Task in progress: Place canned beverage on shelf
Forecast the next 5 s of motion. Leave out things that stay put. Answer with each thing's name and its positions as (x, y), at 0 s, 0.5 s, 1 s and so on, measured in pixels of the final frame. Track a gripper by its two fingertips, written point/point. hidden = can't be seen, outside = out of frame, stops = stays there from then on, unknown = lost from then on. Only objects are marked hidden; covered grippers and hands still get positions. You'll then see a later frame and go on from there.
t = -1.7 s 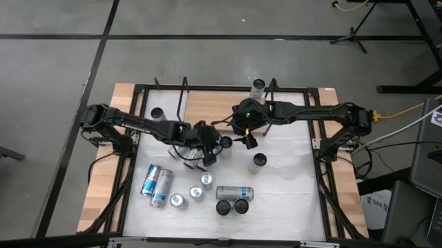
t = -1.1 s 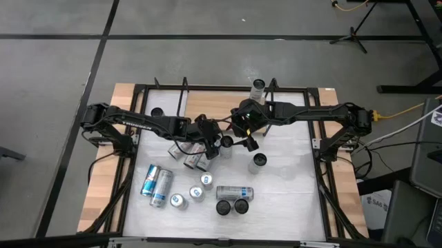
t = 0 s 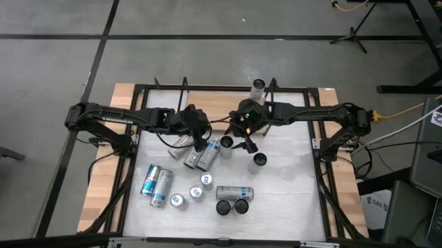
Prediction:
silver can with black top: (225, 148) (225, 148) (225, 148) (226, 145) (226, 130) (230, 109) (238, 90) (239, 91) stops
robot's right gripper: (231, 149)/(225, 135) (229, 151)/(224, 138) (227, 148)/(223, 139) (228, 145)/(224, 135) (227, 134)/(223, 122) (232, 103)/(231, 92) (239, 88)/(239, 77) (242, 88)/(242, 79) (240, 91)/(241, 82) stops

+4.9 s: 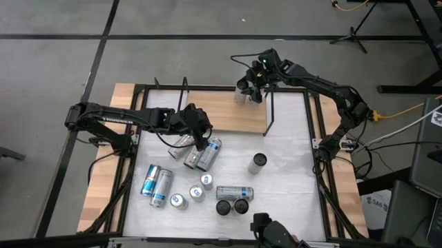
robot's right gripper: (241, 93)/(242, 81) (241, 93)/(242, 80) (240, 84)/(241, 71) (241, 101)/(239, 88) (235, 119)/(231, 105) (248, 134)/(242, 119) (267, 157)/(258, 142) (267, 163)/(257, 150) (266, 165)/(256, 153) stops

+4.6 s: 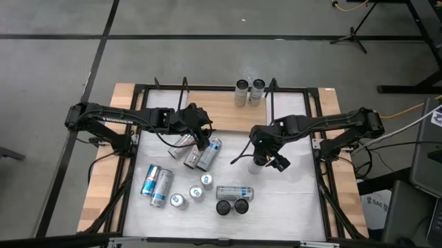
silver can with black top: (257, 163) (257, 163) (254, 161) (249, 153) (248, 147) stops
robot's right gripper: (265, 166)/(255, 155) (263, 166)/(255, 156) (260, 164)/(253, 155) (255, 158)/(251, 148) (248, 146)/(251, 136) (250, 146)/(254, 136) (250, 146)/(254, 136) (250, 146)/(254, 136) (249, 147)/(254, 134) (249, 148)/(254, 133) (258, 151)/(249, 135)

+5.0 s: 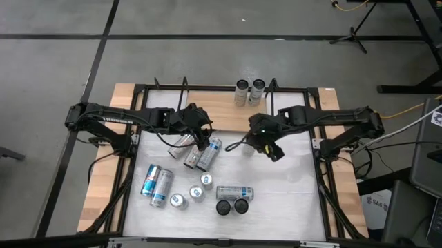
silver can with black top: (249, 146) (249, 146) (249, 146) (249, 146) (249, 146) (247, 145) (246, 143) (245, 124) (245, 100) (244, 102) (243, 104)
robot's left gripper: (213, 123)/(216, 129) (213, 123)/(216, 129) (213, 123)/(216, 129) (213, 123)/(216, 129) (213, 122)/(216, 129) (203, 118)/(205, 125) (202, 127)/(203, 134) stops
robot's right gripper: (258, 151)/(249, 135) (257, 149)/(248, 135) (256, 149)/(247, 135) (258, 150)/(249, 137) (256, 150)/(247, 136) (254, 148)/(248, 138) (251, 147)/(246, 136) (243, 122)/(242, 111) (248, 104)/(249, 93) (244, 108)/(246, 98) (244, 108)/(245, 98)

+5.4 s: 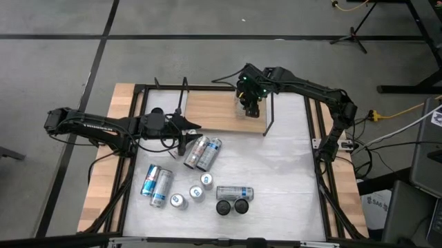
robot's left gripper: (202, 127)/(203, 135) (202, 127)/(203, 135) (202, 127)/(203, 135) (202, 126)/(203, 133) (211, 117)/(213, 124) (215, 121)/(217, 127) (215, 121)/(217, 128) (215, 121)/(217, 128) (215, 121)/(217, 128) (216, 125)/(218, 132) (217, 122)/(219, 128)
robot's right gripper: (244, 108)/(245, 98) (244, 110)/(245, 96) (247, 108)/(248, 92) (253, 117)/(254, 101) (249, 126)/(253, 110) (243, 134)/(246, 119) (243, 126)/(247, 111) (240, 121)/(245, 107) (241, 119)/(246, 105) (243, 130)/(245, 116) (242, 146)/(241, 132)

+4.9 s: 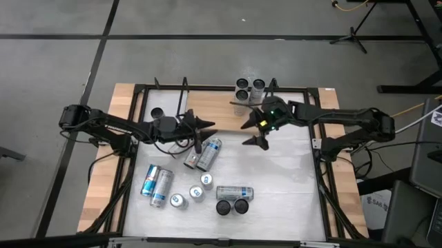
robot's left gripper: (216, 124)/(218, 130) (219, 111)/(221, 118) (218, 109)/(223, 121) (219, 130)/(221, 144) (214, 143)/(215, 157) (212, 147)/(216, 158) (206, 145)/(214, 151) (205, 157)/(216, 162) (202, 160)/(214, 166) stops
robot's right gripper: (242, 144)/(241, 130) (242, 149)/(240, 134) (242, 148)/(240, 133) (237, 146)/(235, 129) (232, 149)/(229, 132) (231, 152)/(229, 135) stops

